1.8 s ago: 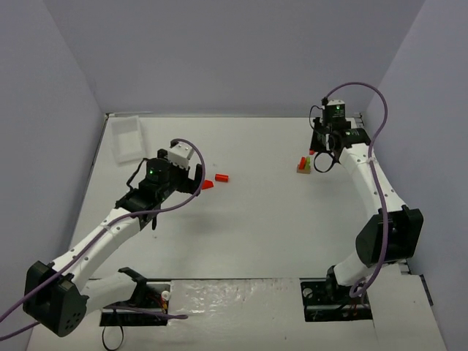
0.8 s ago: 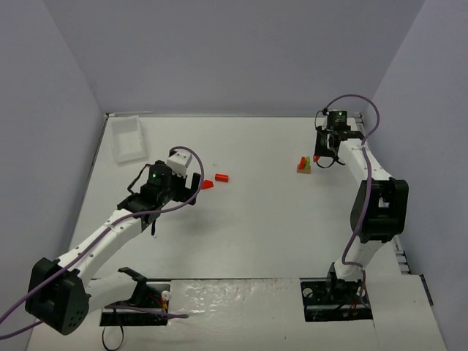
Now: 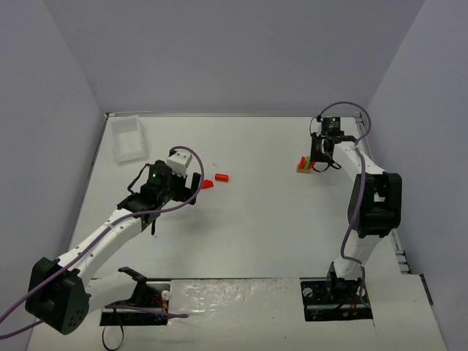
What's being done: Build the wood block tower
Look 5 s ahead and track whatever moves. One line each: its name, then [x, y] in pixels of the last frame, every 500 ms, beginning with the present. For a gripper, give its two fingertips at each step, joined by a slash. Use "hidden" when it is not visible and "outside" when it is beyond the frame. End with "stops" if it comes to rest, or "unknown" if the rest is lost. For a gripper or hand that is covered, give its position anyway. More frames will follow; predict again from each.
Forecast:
robot's right gripper: [312, 160]/[315, 160] [310, 160]/[313, 161] [309, 161]/[314, 161] [309, 160]/[314, 161] [311, 157]/[316, 157] [305, 153]/[321, 155] [295, 158]/[318, 162] [296, 161]/[315, 164] [297, 162]/[314, 165] [300, 163]/[313, 165] [302, 163]/[311, 165]

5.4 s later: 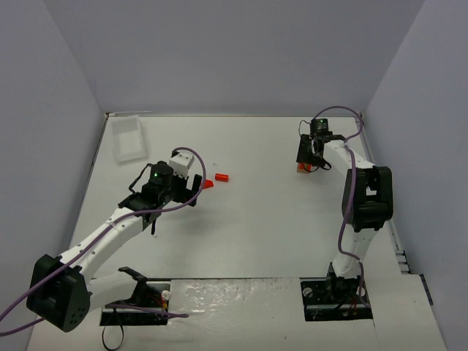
robot's right gripper: [301, 162]/[312, 164] [299, 162]/[314, 165] [300, 149]/[316, 149] [301, 149]/[318, 143] [303, 150]/[310, 147] [309, 146]/[312, 145] [305, 150]/[308, 149] [304, 154]/[307, 153] stops

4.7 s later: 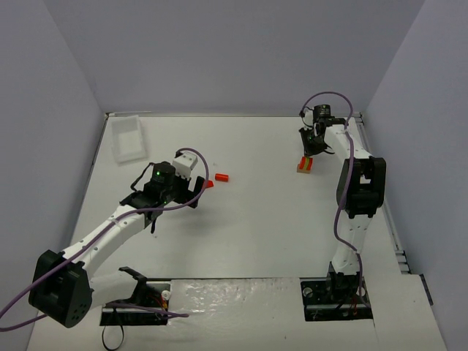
robot's right gripper: [305, 156]/[307, 155] [304, 157]/[309, 156] [304, 144]/[319, 143] [296, 155]/[317, 157] [296, 160]/[316, 162] [299, 161]/[313, 162] stops

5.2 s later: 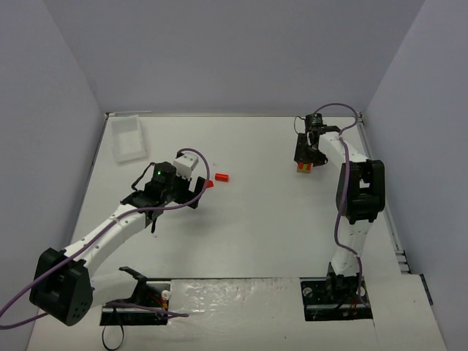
robot's left gripper: [178, 184]/[201, 195] [178, 184]/[201, 195] [179, 184]/[201, 195] [179, 184]/[201, 195] [179, 184]/[201, 195] [179, 184]/[201, 195] [186, 179]/[209, 186] [209, 171]/[233, 167] [222, 185]/[238, 174] [217, 184]/[229, 172] [221, 182]/[228, 173]
robot's right gripper: [300, 163]/[313, 166] [301, 165]/[311, 167] [301, 165]/[311, 166] [301, 166]/[311, 167] [299, 166]/[313, 168] [298, 155]/[320, 157] [303, 139]/[328, 142] [306, 154]/[331, 157] [308, 171]/[333, 175] stops

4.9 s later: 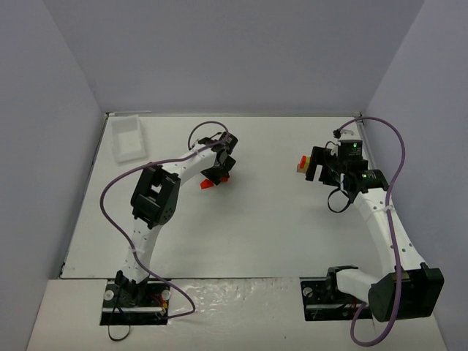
red cylinder block: [222, 178] [225, 178] [231, 176] [238, 165] [239, 158] [241, 159] [243, 159] [244, 159] [244, 159] [248, 158] [267, 152]
robot's left gripper: [220, 182]/[228, 172] [224, 180]/[228, 176] [229, 178]/[234, 177] [234, 167]/[239, 170] [239, 158]/[244, 163] [240, 158]/[245, 163] [242, 160]/[246, 164] [243, 161]/[247, 166] [243, 160]/[247, 164] [239, 160]/[249, 169] [216, 166]/[239, 178]
robot's right gripper: [307, 174]/[332, 178] [307, 174]/[332, 178] [296, 165]/[319, 168] [258, 153]/[277, 152] [237, 158]/[254, 155] [240, 156]/[252, 154] [241, 156]/[249, 155] [241, 155]/[247, 154] [241, 155]/[247, 154] [245, 154]/[251, 153] [260, 146]/[266, 145]

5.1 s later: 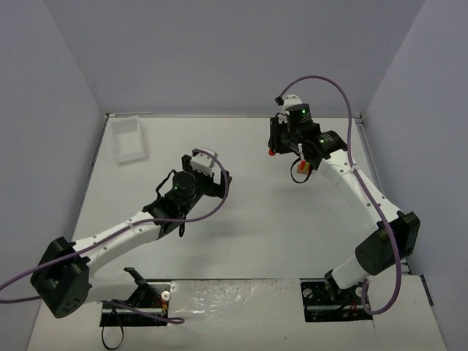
red cylinder block: [273, 150] [299, 150] [310, 155] stops
robot's left gripper: [205, 165]/[230, 175] [151, 177]/[178, 175] [152, 178]/[179, 178] [151, 177]/[179, 178] [152, 176]/[180, 177] stops
robot's right gripper: [270, 143]/[277, 142] [303, 148]/[310, 148] [312, 149]/[318, 149] [307, 153]/[313, 154] stops

